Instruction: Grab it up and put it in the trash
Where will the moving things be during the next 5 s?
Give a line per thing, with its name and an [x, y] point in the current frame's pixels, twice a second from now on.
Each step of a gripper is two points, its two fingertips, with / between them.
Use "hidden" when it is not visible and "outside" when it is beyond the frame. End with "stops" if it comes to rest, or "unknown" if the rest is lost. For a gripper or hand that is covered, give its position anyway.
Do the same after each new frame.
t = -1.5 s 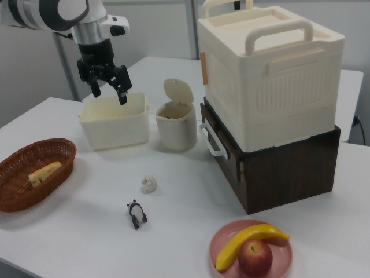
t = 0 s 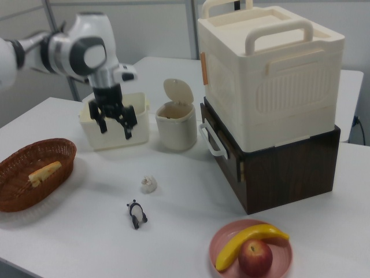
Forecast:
crumpled white paper ball: [149, 184] [149, 184] [149, 184] [149, 184] [149, 184] [150, 184] [153, 166] [157, 138] [162, 124] [168, 110] [171, 100]
gripper: [128, 137]/[105, 132] [141, 163]/[119, 158] [149, 168]/[127, 164] [156, 174]/[134, 171] [157, 181]/[135, 178] [156, 187]/[144, 186] [154, 183]/[149, 182] [159, 141]/[156, 141] [158, 113]/[155, 113] [165, 101]/[161, 101] [175, 107]/[170, 107]

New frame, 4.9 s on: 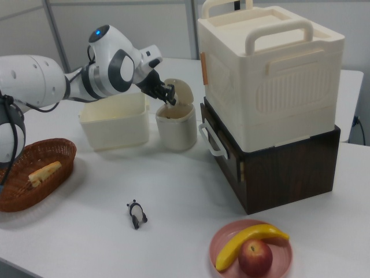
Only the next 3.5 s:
gripper: [173, 103]/[169, 103] [179, 112]/[168, 112] [181, 107]/[164, 107] [169, 99]/[151, 98] [135, 94]/[113, 90] [115, 104]/[92, 101] [122, 109]/[99, 105] [130, 105]/[106, 101]

